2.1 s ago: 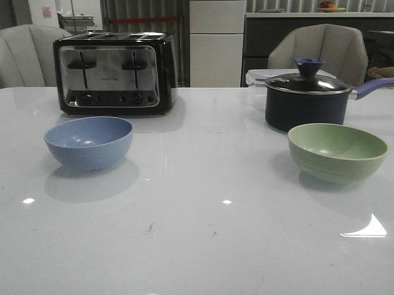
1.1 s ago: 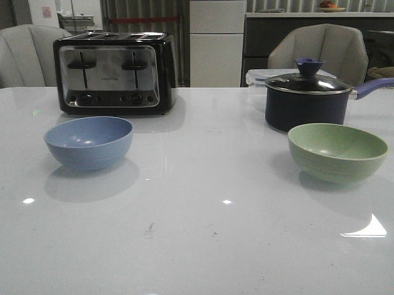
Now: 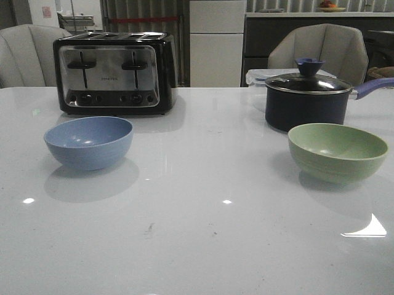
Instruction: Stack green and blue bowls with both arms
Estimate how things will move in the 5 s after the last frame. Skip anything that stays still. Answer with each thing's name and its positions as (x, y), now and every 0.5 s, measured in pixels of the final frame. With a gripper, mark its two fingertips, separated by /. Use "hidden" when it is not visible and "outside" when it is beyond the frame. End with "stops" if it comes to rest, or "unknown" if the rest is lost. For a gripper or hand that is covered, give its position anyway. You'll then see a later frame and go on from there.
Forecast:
green bowl: (337, 153) (337, 153) (337, 153) (338, 153) (338, 153) (338, 146) (299, 138) (210, 157) (192, 197) (192, 202) (192, 202)
robot's right gripper: outside outside outside outside (353, 149)/(393, 151) (364, 158)/(380, 159) (350, 105)/(364, 105) (232, 156)/(244, 155) (228, 197)/(247, 192) (243, 119)/(276, 112) (389, 87)/outside

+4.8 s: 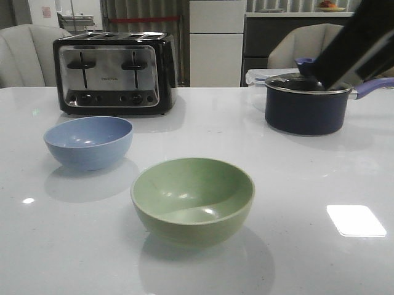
blue bowl: (89, 143) (89, 143) (89, 143) (89, 143) (91, 122) (94, 100) (96, 79) (191, 117) (187, 150) (190, 181) (190, 182)
robot's left gripper: outside outside outside outside/(39, 131) (38, 144)/(69, 143) (50, 145)/(58, 145) (62, 79)/(69, 79) (155, 108)/(163, 109) (152, 138)/(160, 140) (153, 170)/(161, 172) (150, 152)/(176, 157)
robot's right gripper: (320, 82)/(354, 74) outside outside stops

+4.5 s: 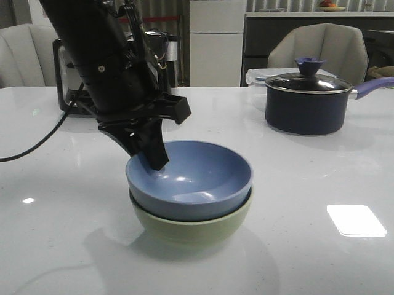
robot's left gripper: (153, 170)/(161, 172) (150, 149)/(176, 153) (64, 50)/(91, 56) outside outside outside outside outside outside outside outside

